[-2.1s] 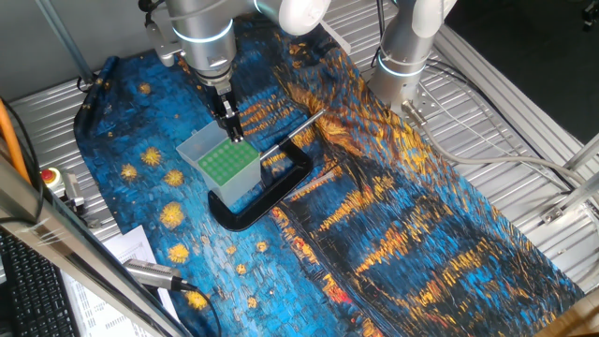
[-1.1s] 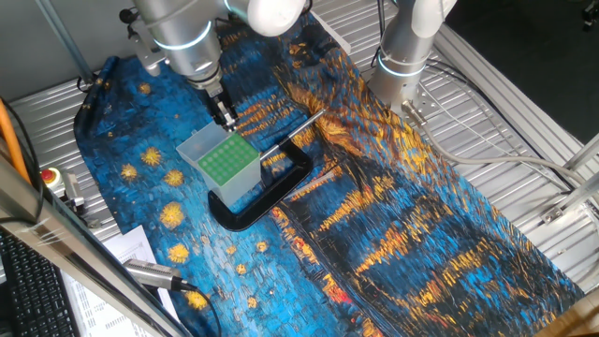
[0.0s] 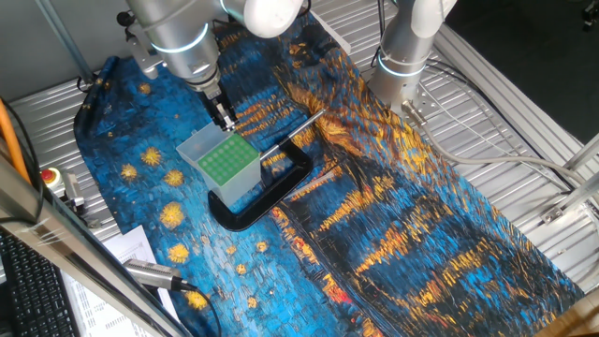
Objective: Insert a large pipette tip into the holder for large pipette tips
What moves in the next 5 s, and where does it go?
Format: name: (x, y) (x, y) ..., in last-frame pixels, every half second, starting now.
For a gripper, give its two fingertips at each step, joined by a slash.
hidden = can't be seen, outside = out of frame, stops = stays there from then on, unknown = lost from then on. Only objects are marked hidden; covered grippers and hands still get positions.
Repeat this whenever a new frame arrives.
gripper: (231, 131)/(229, 128) (231, 131)/(230, 128) (231, 131)/(229, 128) (227, 124)/(227, 124) (226, 125)/(226, 125) (230, 126)/(230, 126) (248, 139)/(248, 139) (263, 154)/(263, 154) (263, 153)/(263, 153) (282, 162)/(282, 162) (303, 175)/(300, 169)

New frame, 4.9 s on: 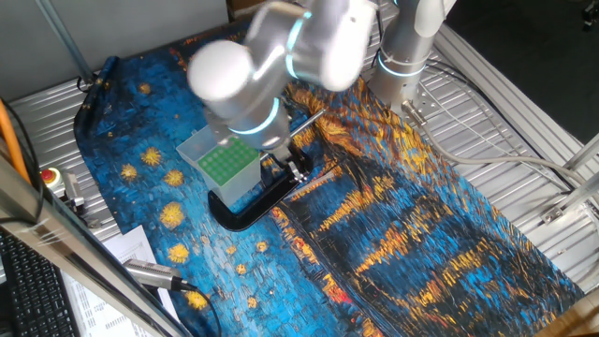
gripper: (302, 174)/(299, 168) (304, 175)/(301, 169) (309, 177)/(306, 170) (312, 184)/(309, 176) (314, 188)/(309, 175) (315, 186)/(309, 174) (317, 183)/(314, 177) (322, 180)/(319, 174) stops

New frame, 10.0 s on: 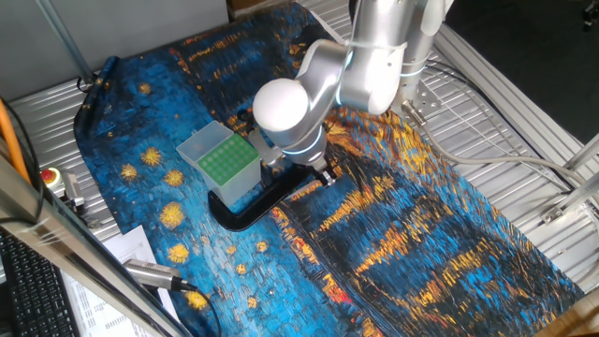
gripper: (326, 179)/(325, 177) (328, 168)/(326, 166) (329, 165)/(327, 163) (329, 163)/(326, 162) (330, 161)/(326, 160) (332, 157)/(329, 157) (332, 156)/(328, 156) (327, 141)/(324, 141) (320, 127)/(317, 127) stops

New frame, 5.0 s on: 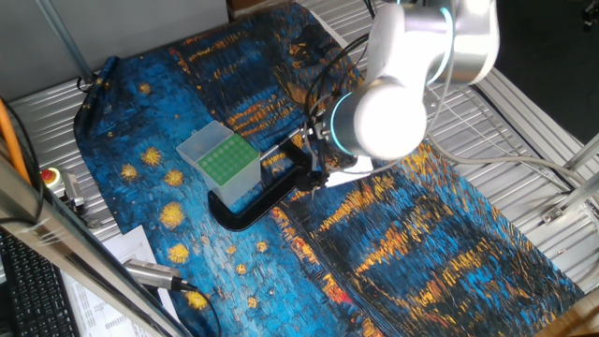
gripper: (320, 126)/(312, 128) (317, 131)/(309, 132) (314, 148)/(307, 149) (318, 157)/(311, 158) (318, 158)/(311, 158) (318, 159)/(311, 159) (319, 156)/(311, 156) (313, 160)/(306, 160) (307, 156)/(300, 156) (307, 158)/(300, 158) (311, 163)/(304, 163)

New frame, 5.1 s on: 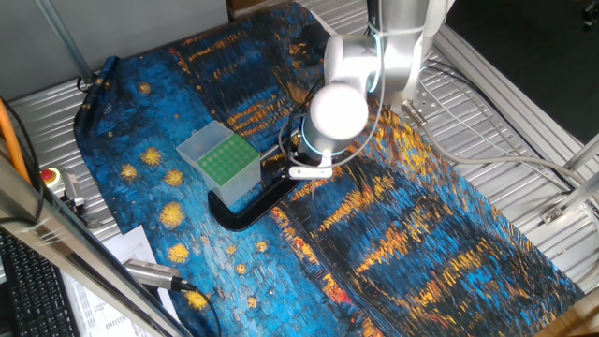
large clear pipette tip: (314, 187) (314, 187) (314, 187) (314, 187) (314, 187) (314, 187) (314, 187) (314, 188) (313, 193) (312, 201) (314, 204)
gripper: (312, 164)/(304, 164) (317, 167)/(310, 167) (319, 167)/(312, 167) (317, 175)/(310, 175) (318, 177)/(310, 177) (318, 178)/(311, 178) (318, 179)/(311, 179) (316, 179)/(314, 179) (319, 183)/(316, 183) (320, 194)/(318, 194) (326, 203)/(323, 202)

